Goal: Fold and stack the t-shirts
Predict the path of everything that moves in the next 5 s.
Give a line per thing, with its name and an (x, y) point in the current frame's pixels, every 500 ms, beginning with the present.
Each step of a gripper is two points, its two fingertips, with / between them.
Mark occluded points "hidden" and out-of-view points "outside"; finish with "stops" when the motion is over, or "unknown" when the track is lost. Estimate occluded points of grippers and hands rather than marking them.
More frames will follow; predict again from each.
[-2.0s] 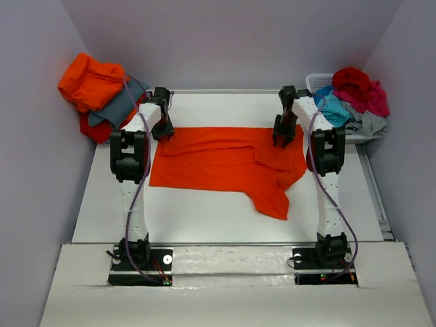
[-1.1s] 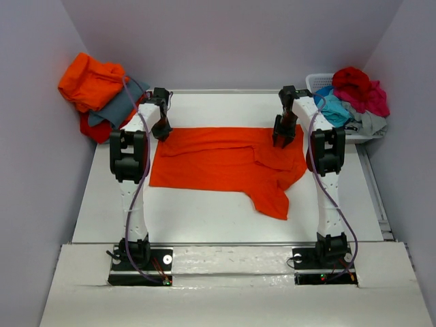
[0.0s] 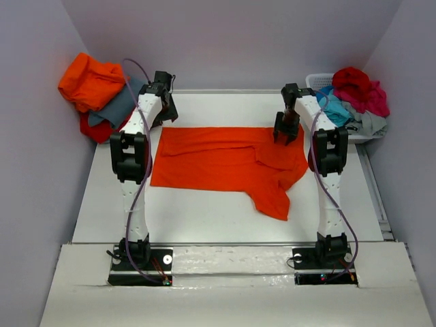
orange t-shirt: (234, 163) (234, 163) (234, 163) (234, 160) (234, 153) stops
robot's left gripper: (161, 124)/(172, 121) (167, 131)/(177, 128) (169, 137)/(179, 134) (169, 133)/(182, 130) (170, 124)/(183, 120) (168, 117)/(182, 113) (164, 126)/(180, 121) (161, 160)/(177, 156) (161, 162)/(177, 158) (161, 158)/(177, 153) (161, 159)/(177, 154)
robot's right gripper: (276, 142)/(286, 144) (280, 133)/(291, 135) (282, 138)/(291, 140) (277, 134)/(289, 139) (273, 121)/(288, 125) (275, 113)/(290, 118) (275, 128)/(290, 133) (276, 163)/(292, 168) (281, 186)/(294, 191) (281, 191)/(288, 194) (283, 195)/(283, 195)

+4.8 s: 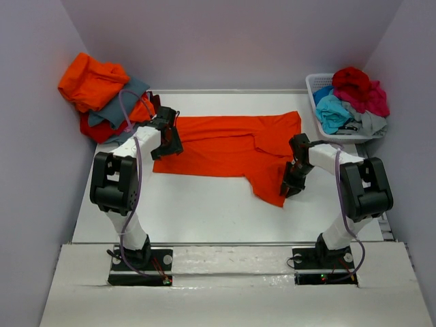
robot's left gripper: (161, 158)/(177, 154) (161, 159)/(177, 154) (162, 157)/(178, 153) (163, 157)/(178, 153) (162, 159)/(178, 155) (153, 172)/(169, 167) (153, 175)/(169, 170) (153, 175)/(169, 170) (156, 172)/(166, 168) stops
robot's right gripper: (281, 194)/(286, 196) (283, 194)/(283, 194) (285, 189)/(285, 189) (287, 187)/(287, 187) (279, 194)/(287, 196) (279, 201)/(289, 203) (279, 206)/(289, 209) (277, 207)/(287, 210) stops

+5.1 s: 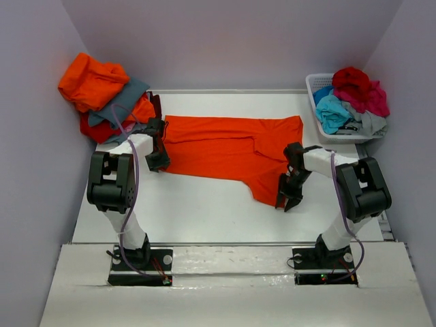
orange t-shirt: (234, 153) (234, 153) (234, 152) (233, 151) (232, 147) (232, 145) (233, 142) stops
robot's left gripper: (158, 171)/(164, 168) (158, 170)/(164, 168) (161, 169)/(161, 169) (158, 168)/(158, 168) (156, 154)/(156, 154) (158, 143)/(158, 143) (161, 136)/(161, 136) (163, 133)/(163, 133) (164, 133)/(165, 133) (159, 132)/(174, 129) (160, 139)/(176, 137)
robot's right gripper: (277, 207)/(285, 210) (278, 204)/(282, 206) (281, 197)/(281, 197) (283, 180)/(283, 180) (284, 171)/(284, 171) (284, 157)/(284, 157) (280, 139)/(280, 139) (286, 133)/(286, 133) stops

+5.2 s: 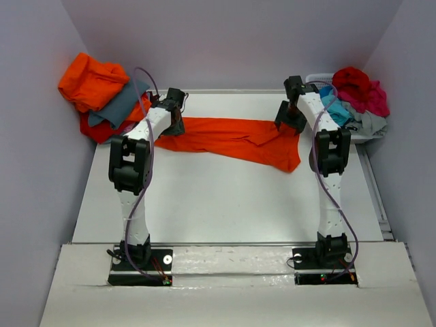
robot's left gripper: (160, 138)/(175, 135) (161, 135)/(177, 132) (161, 135)/(177, 133) (163, 136)/(179, 134) (163, 139)/(179, 137) (165, 140)/(180, 138) (166, 140)/(182, 138) (166, 141)/(182, 139) (166, 142)/(182, 140) stops
robot's right gripper: (281, 130)/(296, 135) (284, 130)/(294, 133) (266, 144)/(269, 144) (262, 146)/(265, 146) (257, 136)/(267, 138) (256, 125)/(268, 128) (259, 124)/(272, 127) (266, 152)/(279, 155) (277, 156)/(291, 159) (279, 163)/(292, 166) (284, 162)/(287, 163)

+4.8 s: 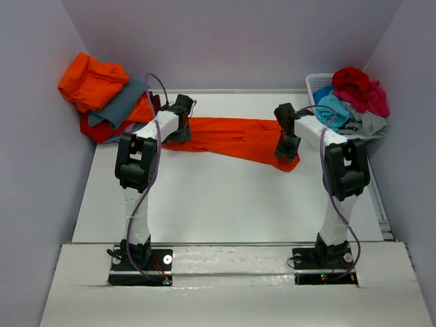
robot's right gripper: (282, 161)/(288, 162) (287, 162)/(287, 162) (302, 160)/(302, 160) (294, 158)/(304, 162) (288, 152)/(297, 157) (285, 154)/(294, 158) (288, 158)/(288, 159) (291, 158)/(291, 158) (296, 152)/(296, 152) (294, 151)/(305, 156) (285, 141)/(297, 146)

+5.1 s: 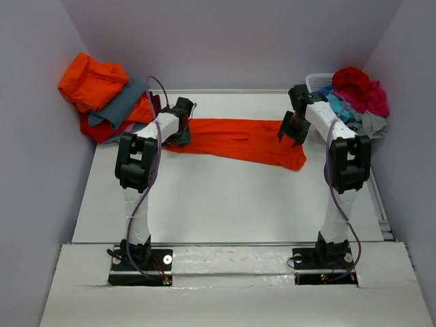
orange t-shirt: (238, 141) (238, 141) (237, 143) (240, 151) (246, 154) (246, 154) (246, 154) (245, 155) (234, 154) (226, 162) (225, 170)
robot's left gripper: (166, 147)/(182, 146) (165, 147)/(181, 146) (164, 153)/(180, 151) (167, 173)/(183, 171) (166, 196)/(182, 195) (172, 167)/(189, 166) (184, 158)/(198, 159) (184, 161)/(199, 162) (182, 171)/(196, 171) (188, 193)/(200, 195) (195, 181)/(207, 184)
robot's right gripper: (281, 142)/(292, 147) (263, 155)/(273, 159) (265, 157)/(275, 161) (275, 159)/(286, 164) (283, 149)/(293, 153) (284, 149)/(295, 153) (289, 157)/(301, 163) (287, 163)/(299, 168) (282, 146)/(294, 151) (276, 137)/(287, 141) (274, 141)/(285, 144)

